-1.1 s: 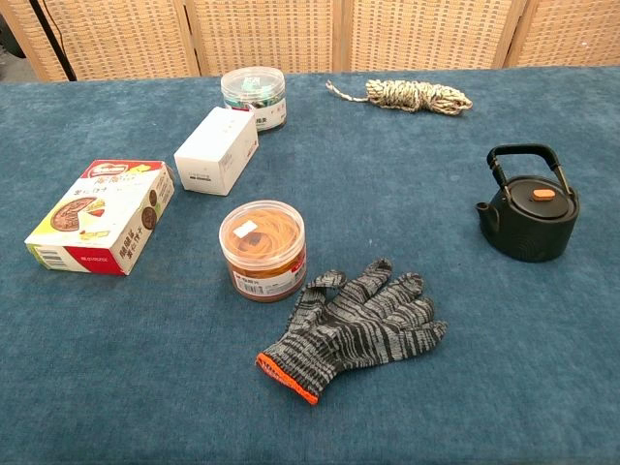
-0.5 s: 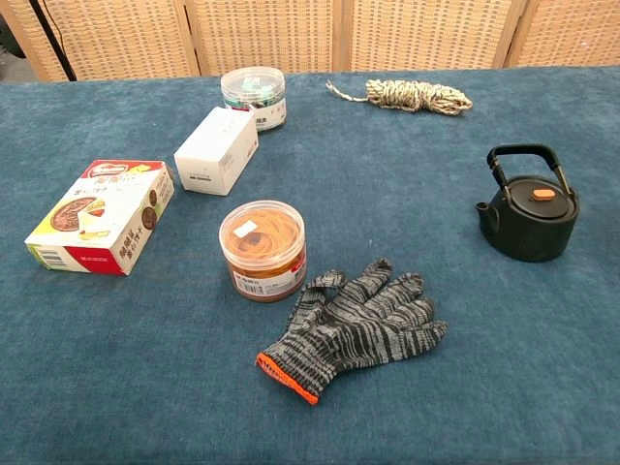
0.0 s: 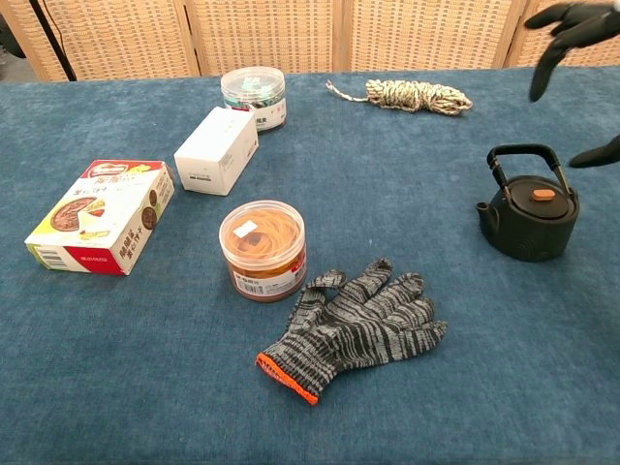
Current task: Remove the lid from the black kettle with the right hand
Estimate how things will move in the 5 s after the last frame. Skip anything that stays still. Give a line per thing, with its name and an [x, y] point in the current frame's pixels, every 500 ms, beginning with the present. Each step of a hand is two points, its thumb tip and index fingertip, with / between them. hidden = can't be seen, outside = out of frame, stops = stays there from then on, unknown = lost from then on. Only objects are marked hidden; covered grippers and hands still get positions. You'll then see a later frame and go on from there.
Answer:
black kettle lid with orange knob: [539, 199] [539, 199] [539, 199] [539, 199] [539, 199] [539, 199] [539, 192] [558, 185] [583, 206] [559, 267] [549, 294]
right hand: [570, 164]/[533, 99] [526, 185]/[510, 151] [526, 190]/[516, 169] [537, 195]/[527, 177] [540, 200]/[535, 186] [540, 198]/[537, 187] [542, 190]/[539, 178] [562, 183]/[558, 170] [587, 206]/[579, 190] [563, 269]/[553, 254] [555, 288]/[523, 222]

